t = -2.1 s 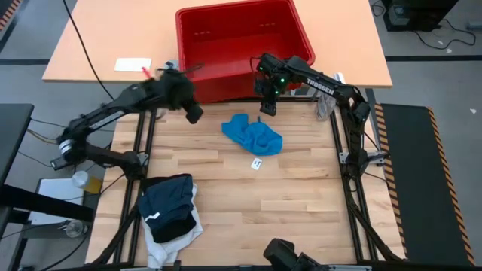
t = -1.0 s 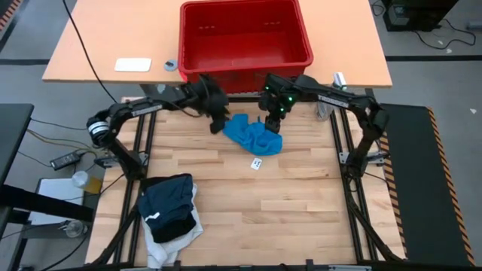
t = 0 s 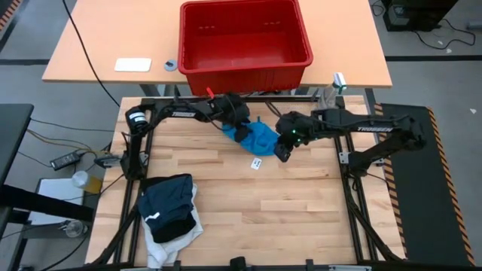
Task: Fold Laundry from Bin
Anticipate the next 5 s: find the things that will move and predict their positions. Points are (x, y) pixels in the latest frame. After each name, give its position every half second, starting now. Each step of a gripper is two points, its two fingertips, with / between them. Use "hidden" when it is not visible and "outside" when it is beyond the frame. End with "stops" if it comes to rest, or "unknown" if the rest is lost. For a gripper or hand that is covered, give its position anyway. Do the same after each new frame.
bright blue cloth: (253, 135) (247, 132) (241, 129) (235, 139) (236, 154) (237, 160) (237, 160) (236, 162) (234, 163) (235, 160) (240, 146)
robot's left gripper: (250, 123)/(253, 131) (250, 126)/(250, 126) (233, 118)/(233, 119) (233, 128)/(233, 128) (226, 151)/(226, 151) (224, 157)/(223, 157) (225, 157)/(225, 158) (225, 157)/(225, 158) (223, 147)/(223, 147) (222, 150)/(222, 150) (220, 141)/(220, 142)
robot's right gripper: (275, 144)/(278, 139) (274, 139)/(277, 133) (264, 126)/(267, 117) (263, 141)/(265, 129) (260, 145)/(259, 133) (248, 155)/(246, 145) (237, 152)/(236, 142) (242, 155)/(240, 149) (246, 167)/(243, 160) (246, 163)/(246, 160) (249, 145)/(249, 144)

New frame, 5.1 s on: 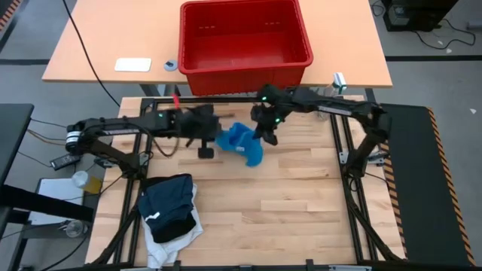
bright blue cloth: (241, 143) (242, 123) (244, 127) (244, 156) (241, 165) (237, 166) (233, 167) (232, 168) (234, 165) (242, 150) (243, 147)
robot's left gripper: (222, 134)/(222, 135) (231, 95)/(231, 96) (232, 149)/(232, 150) (232, 172)/(231, 172) (214, 174)/(214, 174) (211, 171)/(211, 176) (209, 164)/(207, 171) (215, 140)/(213, 146) (215, 151)/(214, 157) (222, 163)/(221, 169) (221, 147)/(219, 153)
robot's right gripper: (252, 140)/(252, 139) (266, 93)/(267, 92) (270, 148)/(270, 147) (266, 168)/(266, 165) (266, 167)/(265, 160) (254, 154)/(254, 148) (253, 159)/(253, 153) (254, 171)/(255, 165) (257, 178)/(257, 172) (266, 139)/(268, 134) (261, 143)/(262, 138)

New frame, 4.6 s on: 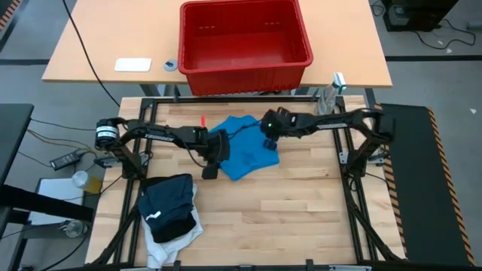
robot's left gripper: (223, 162)/(222, 169) (220, 140)/(218, 146) (210, 140)/(208, 145) (215, 173)/(212, 178) (219, 155)/(218, 161) (226, 150)/(226, 156) (222, 165)/(220, 172) (211, 167)/(208, 175) (217, 166)/(214, 173) (215, 169)/(212, 175) (214, 171)/(214, 171)
robot's right gripper: (267, 133)/(269, 128) (257, 149)/(259, 144) (254, 158)/(256, 154) (260, 163)/(262, 159) (272, 163)/(274, 159) (284, 125)/(287, 121) (269, 152)/(270, 147) (265, 153)/(267, 148) (264, 154)/(266, 149) (262, 156)/(264, 151) (266, 176)/(266, 168)

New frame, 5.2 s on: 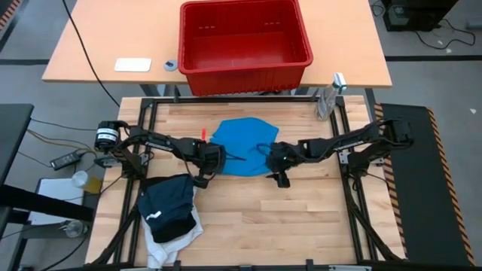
bright blue cloth: (243, 147) (243, 148) (251, 167) (255, 172) (254, 155) (255, 147) (260, 167) (261, 171) (260, 171) (258, 169) (256, 166)
robot's left gripper: (214, 171)/(214, 171) (213, 171)/(213, 171) (214, 166)/(214, 166) (222, 149)/(222, 149) (230, 98)/(230, 98) (226, 150)/(226, 150) (233, 172)/(233, 172) (238, 161)/(238, 162) (239, 157)/(239, 157) (236, 153)/(235, 154) (235, 141)/(235, 143)
robot's right gripper: (266, 177)/(264, 166) (265, 176)/(265, 167) (266, 173)/(266, 172) (279, 160)/(279, 159) (281, 108)/(282, 106) (281, 158)/(281, 157) (287, 186)/(287, 185) (289, 182)/(289, 181) (286, 179)/(286, 178) (285, 175)/(286, 174) (283, 173)/(284, 172)

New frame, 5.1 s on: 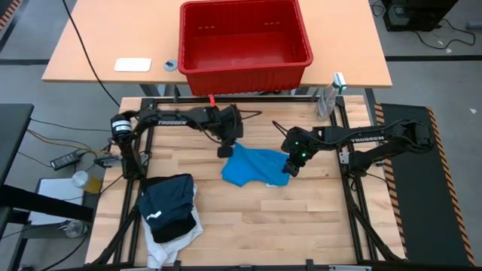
bright blue cloth: (255, 166) (255, 166) (254, 165) (252, 163) (249, 160) (248, 159) (249, 159) (249, 159) (249, 159) (249, 161) (248, 165)
robot's left gripper: (236, 140)/(236, 143) (239, 158)/(237, 165) (234, 166)/(234, 173) (234, 172)/(233, 178) (233, 171)/(231, 178) (232, 174)/(231, 181) (231, 173)/(230, 180) (234, 167)/(233, 174) (243, 166)/(243, 172) (241, 165)/(242, 171) (238, 154)/(240, 160)
robot's right gripper: (283, 172)/(283, 172) (281, 168)/(281, 168) (279, 165)/(280, 165) (279, 155)/(280, 155) (273, 147)/(274, 147) (275, 139)/(276, 140) (273, 133)/(279, 136) (280, 127)/(287, 128) (271, 127)/(278, 125) (275, 148)/(280, 144) (276, 164)/(283, 162)

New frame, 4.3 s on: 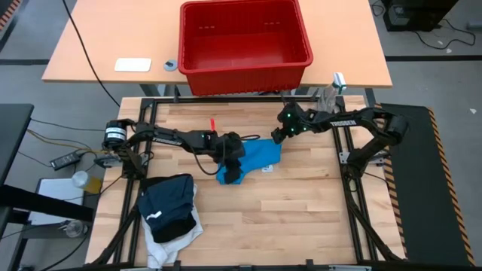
bright blue cloth: (249, 159) (248, 163) (247, 168) (246, 173) (242, 179) (240, 178) (240, 178) (240, 178) (240, 178) (236, 181) (226, 192)
robot's left gripper: (241, 166)/(242, 172) (238, 158)/(240, 164) (246, 166)/(246, 173) (246, 178)/(245, 185) (245, 180)/(244, 187) (246, 185)/(242, 198) (250, 199)/(242, 212) (250, 196)/(243, 207) (251, 197)/(243, 207) (245, 204)/(245, 205) (235, 218)/(235, 219)
robot's right gripper: (271, 135)/(277, 132) (275, 168)/(281, 165) (278, 152)/(284, 149) (270, 168)/(276, 165) (263, 189)/(269, 188) (273, 180)/(279, 178) (273, 181)/(279, 178) (273, 184)/(279, 181) (272, 182)/(278, 180) (270, 183)/(275, 180) (250, 185)/(252, 179)

